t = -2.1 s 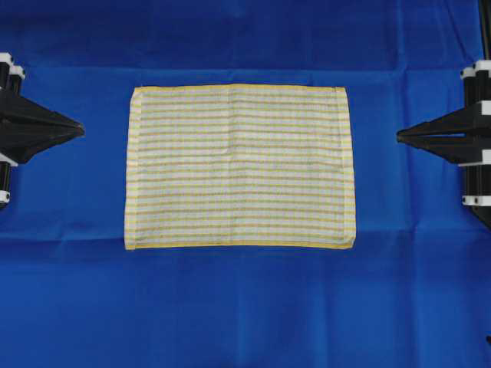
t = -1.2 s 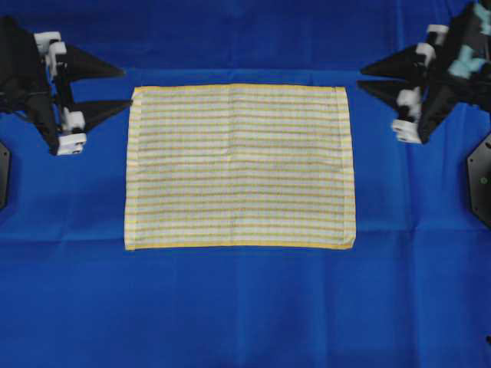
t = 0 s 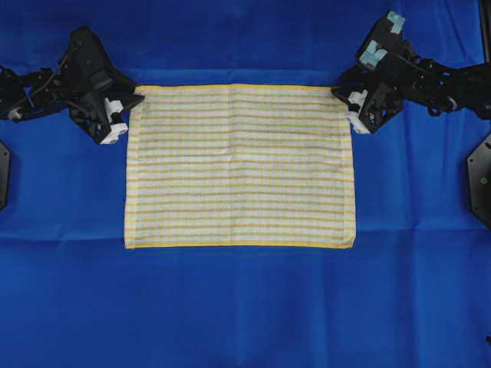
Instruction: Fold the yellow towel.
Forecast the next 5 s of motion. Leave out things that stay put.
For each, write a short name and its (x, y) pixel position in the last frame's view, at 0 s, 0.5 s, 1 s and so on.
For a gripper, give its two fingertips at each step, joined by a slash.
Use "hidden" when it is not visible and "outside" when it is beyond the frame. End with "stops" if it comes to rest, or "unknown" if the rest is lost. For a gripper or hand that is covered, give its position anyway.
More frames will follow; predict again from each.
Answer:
yellow striped towel: (240, 167) (240, 167) (240, 165) (240, 172) (240, 192) (240, 199) (240, 204) stops
robot's left gripper: (136, 84)/(143, 98) (141, 91)/(143, 96) (140, 84)/(142, 89) (141, 110)/(143, 116) (137, 164)/(137, 170) (130, 211)/(129, 217) (132, 218)/(131, 224) (135, 208)/(132, 238) (140, 177)/(140, 213) (145, 153)/(149, 188) (137, 157)/(142, 191)
robot's right gripper: (336, 96)/(350, 78) (339, 95)/(342, 90) (340, 85)/(344, 79) (344, 106)/(348, 100) (349, 164)/(350, 158) (352, 203)/(353, 196) (351, 217)/(351, 209) (347, 235)/(347, 223) (338, 225)/(343, 183) (339, 176)/(354, 139) (338, 179)/(353, 144)

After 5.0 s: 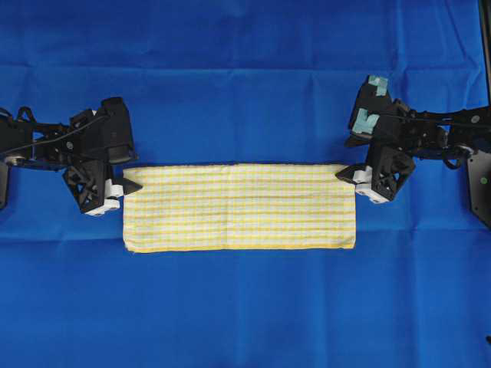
yellow striped towel: (239, 207) (239, 205) (240, 198) (246, 180) (255, 157) (264, 135) (276, 126) (289, 125) (295, 127) (277, 141) (265, 146)
robot's left gripper: (137, 157)/(142, 191) (138, 171)/(138, 176) (142, 166)/(143, 171) (149, 141)/(150, 146) (164, 176)/(164, 181) (207, 226)/(206, 232) (275, 240)/(275, 246) (329, 238)/(330, 245) (322, 239)/(323, 245) (285, 242)/(285, 248) (262, 246)/(261, 252)
robot's right gripper: (338, 179)/(353, 143) (344, 180)/(348, 168) (346, 174)/(348, 168) (354, 161)/(355, 154) (333, 105)/(335, 99) (315, 41)/(319, 36) (298, 9)/(302, 4) (295, 2)/outside (293, 11)/(297, 6) (257, 25)/(260, 20) (239, 34)/(242, 29)

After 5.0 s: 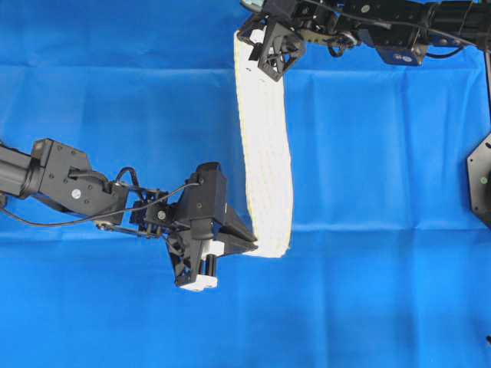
yellow striped towel: (265, 146) (252, 143) (246, 154) (246, 154) (246, 154) (246, 154) (247, 152) (247, 150) (246, 144) (243, 135) (241, 132)
robot's left gripper: (262, 246)/(261, 252) (256, 230)/(256, 265) (214, 207)/(212, 255) (198, 132)/(206, 175) (197, 109)/(208, 152) (193, 51)/(214, 85) (203, 37)/(227, 65) (210, 40)/(219, 50) (218, 37)/(222, 42) (216, 13)/(219, 18) (221, 17)/(225, 22)
robot's right gripper: (239, 34)/(242, 29) (229, 45)/(248, 15) (243, 32)/outside (292, 70)/(310, 32) (297, 83)/(313, 44) (280, 59)/(302, 28) (263, 66)/(288, 40) (261, 62)/(279, 45) (267, 55)/(271, 50) (266, 38)/(270, 34) (268, 38)/(273, 34)

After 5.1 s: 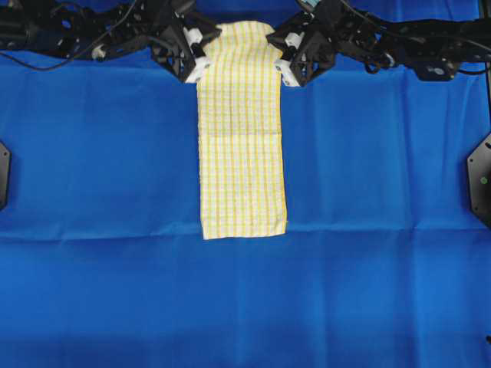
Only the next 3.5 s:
yellow striped towel: (241, 132) (242, 159) (242, 175) (242, 179) (242, 182) stops
robot's left gripper: (223, 25)/(226, 30) (224, 93)/(227, 99) (223, 175)/(224, 181) (220, 208)/(220, 214) (216, 211)/(217, 218) (218, 204)/(219, 224) (213, 181)/(213, 217) (150, 156)/(143, 198)
robot's right gripper: (270, 40)/(274, 36) (276, 91)/(279, 85) (275, 159)/(277, 152) (274, 187)/(276, 179) (270, 197)/(271, 190) (268, 205)/(272, 186) (271, 214)/(275, 167) (362, 191)/(358, 136)

